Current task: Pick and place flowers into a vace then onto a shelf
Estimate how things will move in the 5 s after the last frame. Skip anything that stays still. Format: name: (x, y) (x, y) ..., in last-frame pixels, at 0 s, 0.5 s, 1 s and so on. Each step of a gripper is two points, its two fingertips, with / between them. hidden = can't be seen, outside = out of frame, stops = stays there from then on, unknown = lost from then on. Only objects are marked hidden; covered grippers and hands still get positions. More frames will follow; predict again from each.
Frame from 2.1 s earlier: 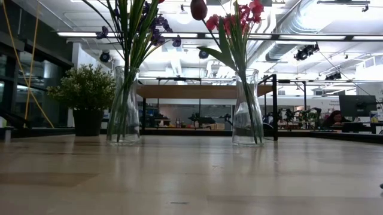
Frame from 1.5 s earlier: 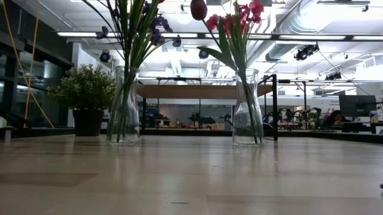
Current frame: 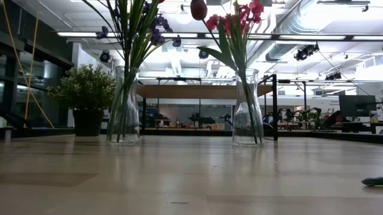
flower with dark green stem: (373, 182) (365, 174) (365, 174) hidden hidden hidden hidden hidden hidden hidden hidden

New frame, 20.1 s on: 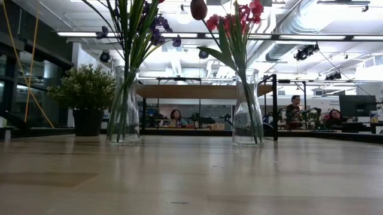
flower with dark green stem: hidden hidden hidden hidden hidden hidden hidden hidden (284, 13) (272, 17) (264, 19)
robot's right gripper: outside outside outside outside outside outside outside outside outside outside (264, 6)/(264, 6)

